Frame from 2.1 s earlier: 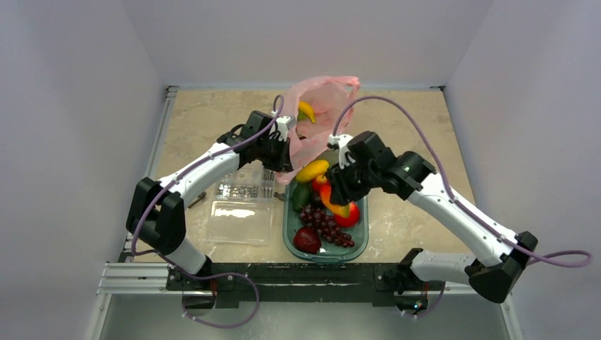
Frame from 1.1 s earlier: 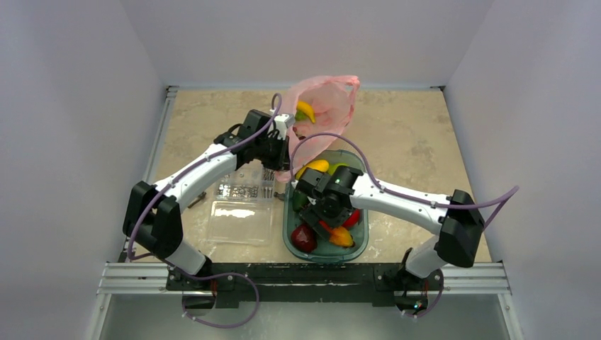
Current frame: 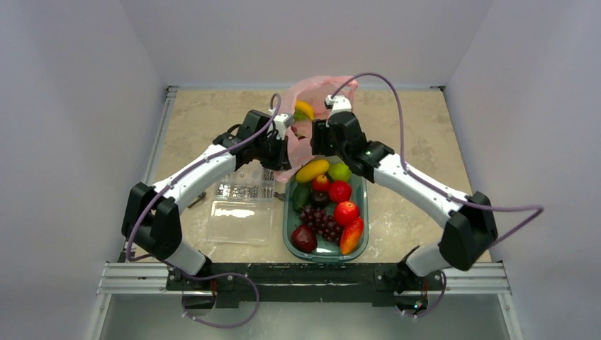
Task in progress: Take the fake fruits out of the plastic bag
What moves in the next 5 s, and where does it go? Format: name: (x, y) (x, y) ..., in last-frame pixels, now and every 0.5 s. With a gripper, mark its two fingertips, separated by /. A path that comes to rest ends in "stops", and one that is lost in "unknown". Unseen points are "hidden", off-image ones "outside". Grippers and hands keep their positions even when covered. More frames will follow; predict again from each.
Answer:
small dark maroon fruit: hidden hidden hidden hidden hidden hidden (310, 116) (309, 115) (314, 146) (330, 208) (328, 234)
robot's left gripper: (291, 168)/(291, 168) (286, 158)/(286, 158) (304, 110)/(304, 110) (286, 156)/(286, 156) stops
robot's right gripper: (312, 142)/(326, 140) (303, 111)/(312, 110) (297, 119)/(310, 117) (293, 125)/(312, 120) (293, 148)/(312, 138) (301, 141)/(307, 139) (303, 110)/(309, 108) (300, 107)/(306, 105) (305, 137)/(312, 135) (321, 205)/(328, 202) (317, 229)/(324, 225)

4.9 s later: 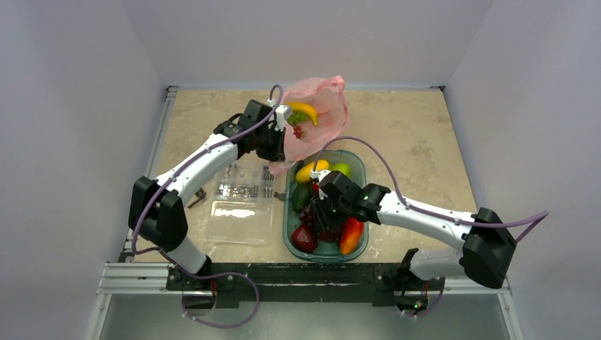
small dark maroon fruit: (329, 233) (327, 245) stops
robot's right gripper: (317, 228)/(323, 224) (313, 227)/(324, 220) (305, 161)/(314, 157) (305, 116)/(315, 111) (307, 117)/(322, 108) (301, 114)/(315, 106) (307, 108)/(308, 107) (312, 102)/(312, 102) (303, 120)/(314, 112) (299, 110)/(309, 102) (301, 107)/(301, 107)

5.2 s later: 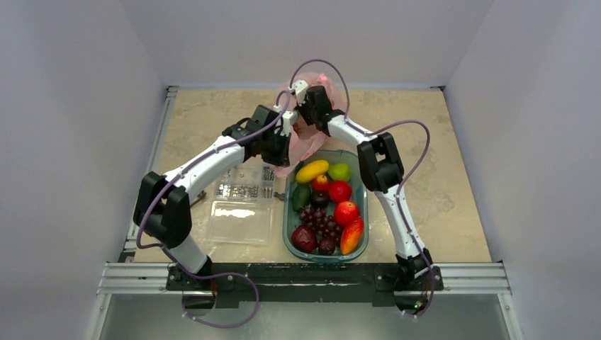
pink plastic bag: (309, 121) (305, 113) (301, 104) (309, 113) (310, 117) (309, 122) stops
red grape bunch: (297, 127) hidden hidden hidden hidden hidden hidden hidden hidden hidden (316, 120)
robot's left gripper: (289, 164)/(289, 164) (287, 161)/(287, 161) (307, 85)/(307, 85) (293, 127)/(293, 127) (278, 146)/(278, 146) (283, 149)/(283, 149) (281, 148)/(281, 148) (280, 151)/(280, 151) stops
robot's right gripper: (305, 112)/(305, 112) (306, 99)/(306, 99) (305, 112)/(310, 110) (306, 112)/(320, 110) (287, 123)/(305, 112) (280, 135)/(297, 123) (296, 127)/(296, 127) (304, 91)/(304, 91) (294, 119)/(311, 109) (298, 137)/(311, 127) (305, 109)/(305, 109)

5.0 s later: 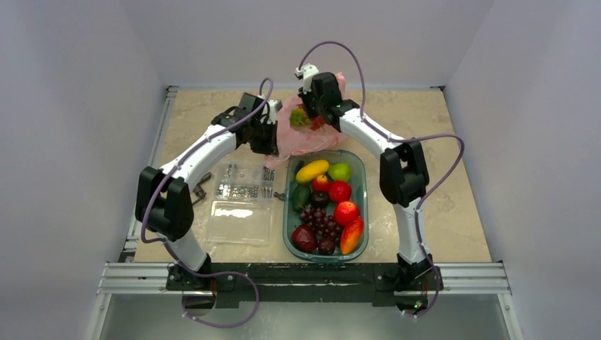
red grape bunch: (316, 120) (313, 109) (318, 126) (330, 180) (332, 204) stops
robot's left gripper: (278, 154)/(278, 154) (279, 155)/(279, 155) (280, 156)/(280, 156) (284, 159)/(284, 159) (286, 163)/(286, 163) (280, 167)/(280, 167) (278, 172)/(278, 172) (282, 164)/(282, 164) stops
robot's right gripper: (305, 106)/(305, 106) (305, 108)/(305, 108) (310, 101)/(310, 101) (321, 178)/(325, 177) (304, 162)/(322, 155) (306, 123)/(313, 120) (308, 122)/(324, 114) (296, 114)/(313, 100) (302, 109)/(306, 105) (308, 113)/(308, 113) (312, 113)/(312, 113)

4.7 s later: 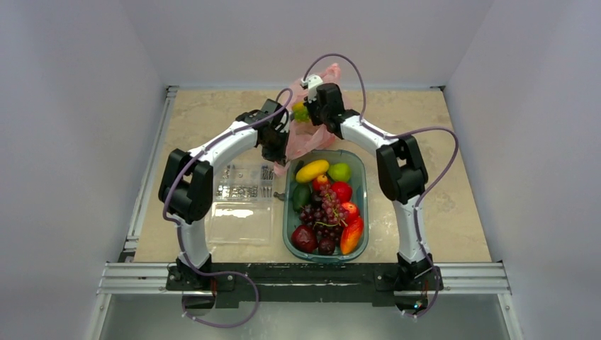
green grape bunch: (302, 114) (304, 108) (312, 106) (316, 147) (317, 207) stops
robot's left gripper: (284, 164)/(284, 164) (285, 163)/(285, 163) (287, 162)/(287, 162) (289, 162)/(289, 162) (290, 163)/(290, 163) (291, 162)/(291, 162) (291, 162)/(291, 162) (285, 144)/(285, 144) (302, 82)/(302, 82) (290, 126)/(290, 126) (282, 172)/(282, 172)
robot's right gripper: (310, 113)/(311, 113) (314, 108)/(314, 108) (319, 107)/(319, 107) (324, 140)/(324, 140) (322, 213)/(325, 213) (308, 192)/(324, 185) (300, 120)/(312, 115) (308, 109)/(324, 103) (306, 111)/(323, 104) (298, 112)/(317, 101) (313, 119)/(332, 113)

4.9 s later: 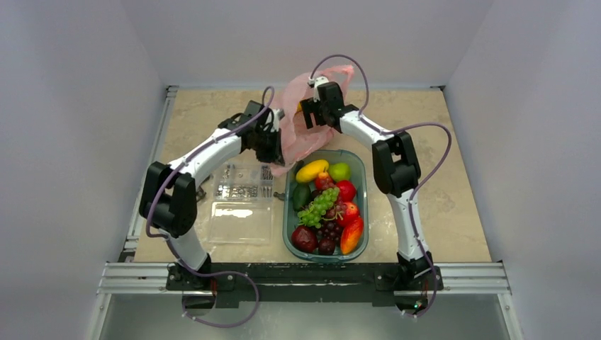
pink plastic bag: (308, 119) (310, 116) (308, 114) (321, 103) (316, 114) (314, 120) (314, 123) (314, 128) (314, 130) (309, 131) (308, 127)
robot's left gripper: (284, 163)/(284, 163) (285, 162)/(285, 162) (279, 138)/(280, 138) (291, 130)/(291, 130) (283, 144)/(284, 144) (274, 121)/(298, 116) (283, 103)/(302, 104) (295, 118)/(295, 118) (295, 132)/(295, 132) (301, 135)/(301, 135) (282, 114)/(298, 116)
robot's right gripper: (308, 120)/(327, 113) (311, 97)/(331, 91) (301, 113)/(319, 109) (320, 87)/(342, 83) (309, 100)/(330, 92) (307, 102)/(329, 93) (305, 114)/(323, 112) (317, 129)/(322, 129) (316, 125)/(327, 127) (296, 117)/(304, 122) (295, 109)/(306, 115)

